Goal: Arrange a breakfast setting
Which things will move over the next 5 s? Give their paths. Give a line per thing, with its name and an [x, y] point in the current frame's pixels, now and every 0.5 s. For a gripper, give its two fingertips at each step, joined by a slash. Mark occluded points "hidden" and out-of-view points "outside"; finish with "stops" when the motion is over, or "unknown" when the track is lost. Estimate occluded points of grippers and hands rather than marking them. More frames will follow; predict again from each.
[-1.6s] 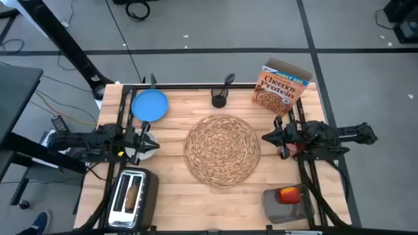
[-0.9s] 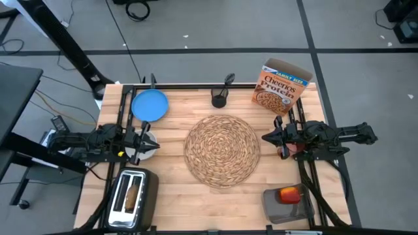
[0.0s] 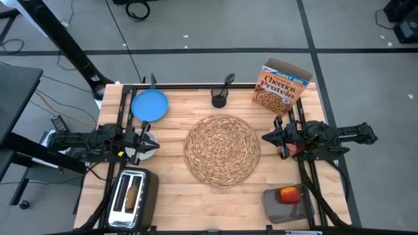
robot's left gripper: [160, 146]/[160, 147] [160, 146]/[160, 147] [161, 138]/[160, 139] [161, 135]/[161, 135] [161, 129]/[161, 129] [165, 127]/[165, 128] [165, 126]/[165, 126] [166, 143]/[166, 143] [172, 150]/[172, 150] [174, 145]/[176, 146] [160, 143]/[168, 146]
robot's right gripper: [261, 137]/[261, 136] [261, 137]/[261, 136] [261, 137]/[261, 136] [261, 137]/[261, 136] [266, 119]/[266, 119] [275, 102]/[275, 102] [281, 97]/[281, 97] [265, 106]/[266, 106] [249, 107]/[250, 106] [236, 121]/[237, 116] [235, 129]/[238, 121]

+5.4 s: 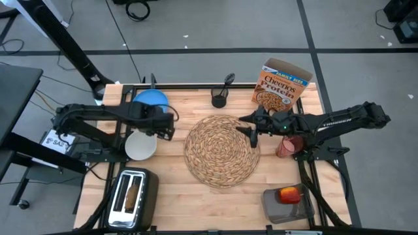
white bowl: [140, 146] [140, 146] [140, 146] [140, 146] [140, 146] [165, 130] [204, 134] [219, 133] [222, 136] [225, 139] [225, 140]
robot's left gripper: [154, 130]/[162, 133] [153, 138]/[161, 139] [153, 142]/[162, 143] [151, 145]/[160, 146] [156, 147]/[157, 148] [176, 145]/[176, 146] [204, 152]/[204, 152] [217, 150]/[217, 150] [220, 150]/[220, 152] [218, 150]/[217, 156] [190, 146]/[191, 153]
robot's right gripper: [235, 127]/[238, 119] [234, 130]/[237, 122] [232, 133]/[235, 124] [232, 134]/[236, 124] [232, 134]/[234, 122] [237, 137]/[237, 124] [248, 148]/[249, 135] [254, 159]/[255, 147] [253, 158]/[255, 145] [253, 160]/[255, 145] [245, 161]/[247, 145]

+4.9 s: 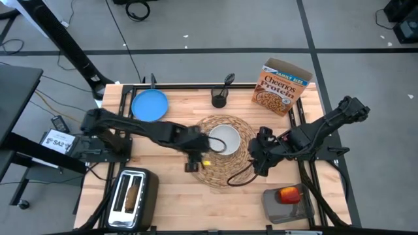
blue plate: [150, 105] [150, 105] [150, 105] [149, 105] [152, 106] [166, 111] [175, 135] [179, 158] [186, 164] [195, 167] [204, 169]
robot's left gripper: [202, 149]/[202, 156] [164, 126]/[169, 132] [160, 113]/[165, 116] [160, 113]/[164, 115] [162, 116]/[163, 117] [172, 125]/[172, 126] [167, 151]/[167, 152] [161, 176]/[161, 176] [168, 183]/[168, 184] [177, 191]/[176, 191] [191, 182]/[191, 183]
robot's right gripper: [248, 161]/[250, 145] [237, 165]/[240, 149] [237, 172]/[240, 157] [237, 172]/[240, 157] [239, 169]/[241, 154] [250, 155]/[254, 141] [251, 146]/[256, 133] [250, 144]/[255, 131] [246, 162]/[249, 148] [246, 171]/[247, 156] [245, 171]/[245, 156]

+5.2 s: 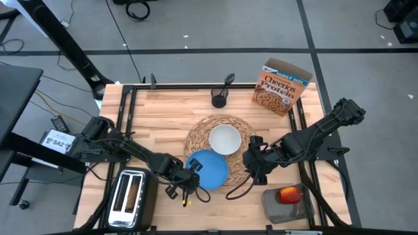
robot's left gripper: [192, 182]/[191, 184] [189, 184]/[186, 187] [196, 171]/[195, 177] [215, 145]/[217, 151] [222, 141]/[224, 146] [212, 151]/[214, 157] [181, 119]/[183, 125] [170, 88]/[174, 92] [146, 67]/[152, 71] [134, 66]/[140, 70] [138, 70]/[143, 74]
robot's right gripper: [245, 171]/[244, 155] [245, 172]/[243, 157] [232, 169]/[228, 153] [237, 158]/[231, 143] [238, 152]/[234, 137] [226, 149]/[224, 135] [238, 135]/[242, 124] [227, 95]/[236, 94] [225, 81]/[233, 84] [220, 78]/[227, 81] [223, 78]/[225, 79]

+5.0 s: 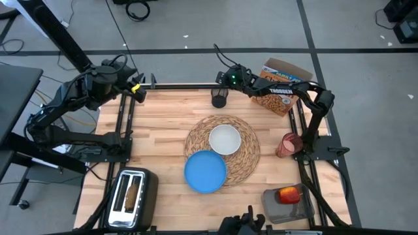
metal spoon: [225, 87] [235, 107] [246, 126] [257, 146] [257, 152] [253, 147] stops
robot's left gripper: [138, 70]/[143, 74] [139, 72]/[145, 76] [142, 74]/[147, 79] [141, 76]/[146, 81] [143, 86]/[147, 92] stops
robot's right gripper: [223, 78]/[225, 79] [222, 70]/[222, 70] [225, 74]/[226, 74] [251, 130]/[251, 130] [253, 136]/[253, 136] [249, 135]/[250, 135] [246, 133]/[250, 133] [248, 136]/[253, 134] [244, 144]/[249, 142] [246, 145]/[250, 144] [248, 145]/[249, 145]

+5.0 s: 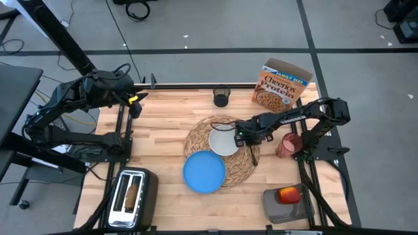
translucent red cup: [289, 145] [289, 145] [289, 145] [289, 145] [289, 145] [288, 145] [272, 132] [243, 108] [234, 102] stops
robot's left gripper: [144, 89]/[148, 94] [144, 89]/[148, 94] [144, 89]/[148, 94] [151, 86]/[154, 91] [152, 87]/[155, 92] [152, 87]/[155, 92] [153, 89]/[155, 95] stops
robot's right gripper: [248, 145]/[249, 145] [248, 145]/[249, 145] [249, 139]/[253, 138] [266, 136]/[272, 133] [282, 147]/[289, 143] [279, 153]/[284, 150] [272, 140]/[272, 140] [244, 110]/[244, 109] [240, 106]/[239, 105] [237, 107]/[237, 105] [238, 106]/[237, 102]

